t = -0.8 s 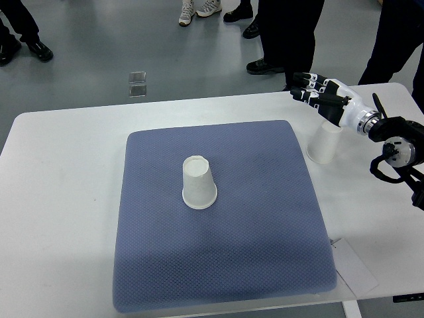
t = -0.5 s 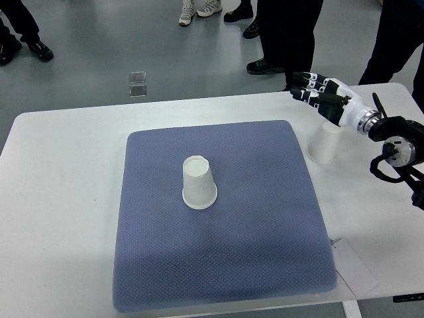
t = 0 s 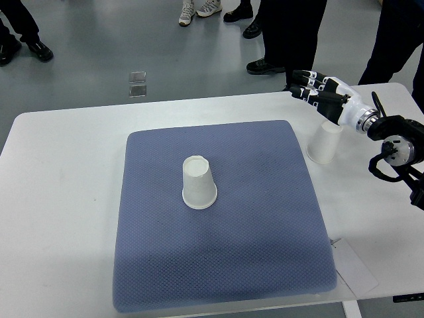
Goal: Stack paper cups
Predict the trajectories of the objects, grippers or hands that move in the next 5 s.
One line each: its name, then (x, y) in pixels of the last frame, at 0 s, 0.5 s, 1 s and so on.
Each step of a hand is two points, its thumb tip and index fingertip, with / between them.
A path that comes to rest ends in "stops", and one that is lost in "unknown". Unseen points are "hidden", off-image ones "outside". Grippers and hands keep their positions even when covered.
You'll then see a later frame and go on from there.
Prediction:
white paper cup: (325, 142) (325, 142) (325, 142) (325, 142) (325, 142) (325, 142) (325, 142) (325, 141) (327, 141) (328, 140) (312, 122)
right robot hand: (309, 99)/(293, 72) (310, 95)/(294, 69) (305, 101)/(285, 72) (303, 114)/(290, 84) (321, 129)/(307, 102) (330, 136)/(316, 112) (331, 139)/(316, 116) (334, 141)/(318, 119) (333, 144)/(317, 125) (328, 145)/(316, 129) (312, 126)/(301, 112)

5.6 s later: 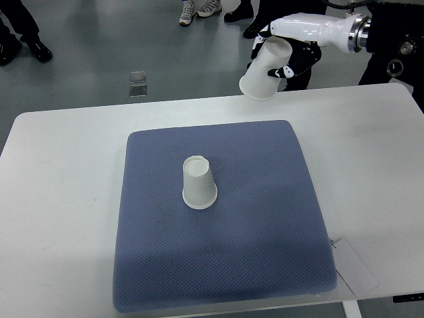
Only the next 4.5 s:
white paper cup: (266, 69) (202, 112) (191, 138) (193, 144) (193, 153) (195, 157) (196, 165) (198, 180) stops
right robot hand: (268, 74)/(252, 58) (208, 116)/(185, 104) (196, 141)/(173, 132) (197, 147)/(174, 138) (196, 156)/(174, 148) (199, 159)/(177, 152) (200, 167)/(178, 160) (212, 178)/(179, 163) (235, 121)/(217, 95) (270, 95)/(269, 70)

